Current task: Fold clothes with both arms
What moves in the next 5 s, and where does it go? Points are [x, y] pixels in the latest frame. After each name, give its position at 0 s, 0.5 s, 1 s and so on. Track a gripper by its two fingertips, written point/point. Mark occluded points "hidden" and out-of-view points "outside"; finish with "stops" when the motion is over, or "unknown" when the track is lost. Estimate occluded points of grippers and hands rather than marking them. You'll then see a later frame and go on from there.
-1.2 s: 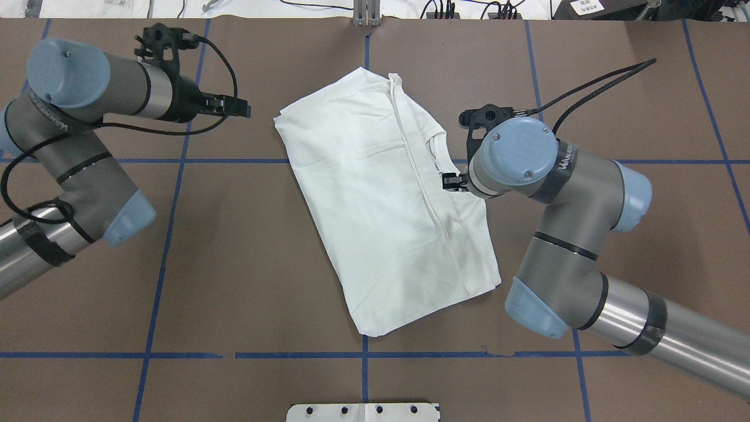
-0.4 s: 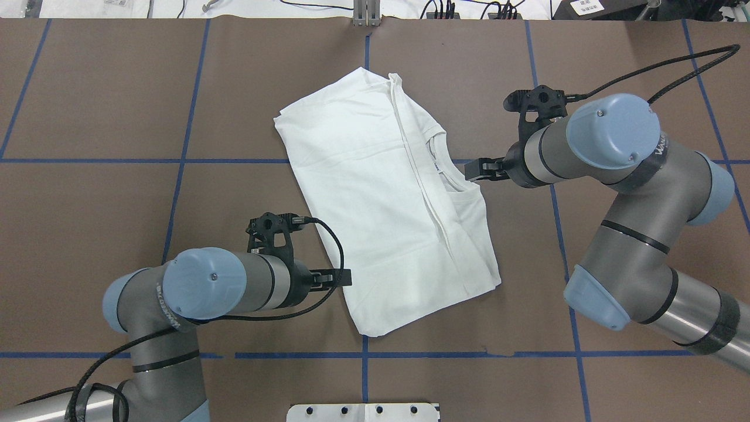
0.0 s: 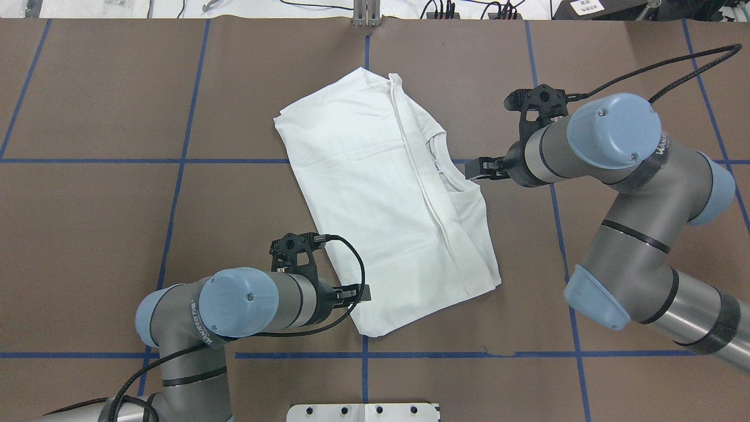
robot's left gripper: [325, 302]/[364, 295] [341, 307]/[373, 300] [351, 320]/[380, 313] [368, 316]/[370, 315] [348, 310]/[349, 309] [337, 309]/[337, 309] [336, 309]/[337, 309] [336, 309]/[337, 309] [336, 309]/[337, 309] [338, 309]/[339, 309] [324, 293]/[324, 293]
robot's right gripper: [472, 176]/[518, 175] [474, 176]/[519, 175] [475, 176]/[520, 175] [477, 178]/[522, 177] [467, 198]/[512, 204] [451, 241]/[493, 255] [450, 267]/[489, 283] [451, 277]/[486, 292] [460, 284]/[469, 288] [455, 284]/[457, 285] [462, 285]/[465, 286]

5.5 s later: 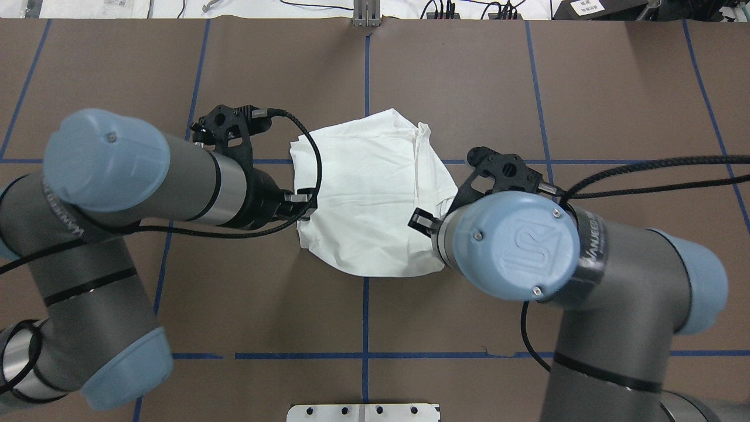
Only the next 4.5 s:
white shirt: [371, 195] [377, 183] [372, 168] [370, 158] stops
robot's left gripper: [307, 214]/[308, 214] [313, 132]/[314, 132] [308, 104]/[309, 104] [276, 93]/[300, 93] [169, 69]/[209, 82] outside/[28, 56] outside outside stops
robot's right gripper: [444, 237]/[447, 239] [417, 147]/[420, 148] [409, 100]/[412, 101] [407, 79]/[429, 87] [458, 50]/[503, 59] [633, 54]/[681, 50] outside outside outside outside

